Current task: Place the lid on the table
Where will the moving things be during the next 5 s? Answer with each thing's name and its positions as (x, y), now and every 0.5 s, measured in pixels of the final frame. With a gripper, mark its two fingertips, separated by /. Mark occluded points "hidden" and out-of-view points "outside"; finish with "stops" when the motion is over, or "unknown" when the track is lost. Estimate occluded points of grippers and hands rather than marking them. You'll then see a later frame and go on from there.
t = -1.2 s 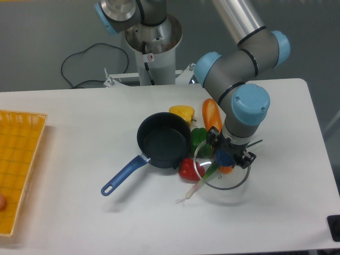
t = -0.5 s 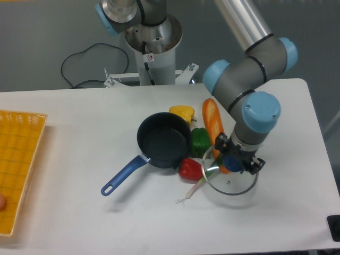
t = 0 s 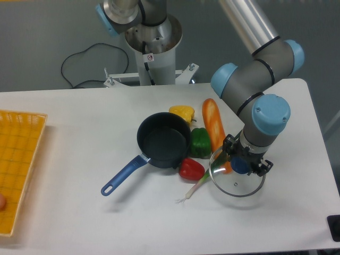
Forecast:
glass lid with blue knob: (237, 172) (245, 181) (251, 186) (257, 190) (257, 192) (256, 191) (254, 191) stops
gripper: (248, 171)/(233, 160) (256, 181)/(240, 170) (264, 188)/(248, 177) (268, 190)/(252, 180) (268, 192)/(252, 182) (266, 191)/(250, 180) (264, 192)/(248, 181) (263, 192)/(247, 181) (264, 192)/(246, 180) (269, 194)/(244, 177) (266, 187)/(241, 170)

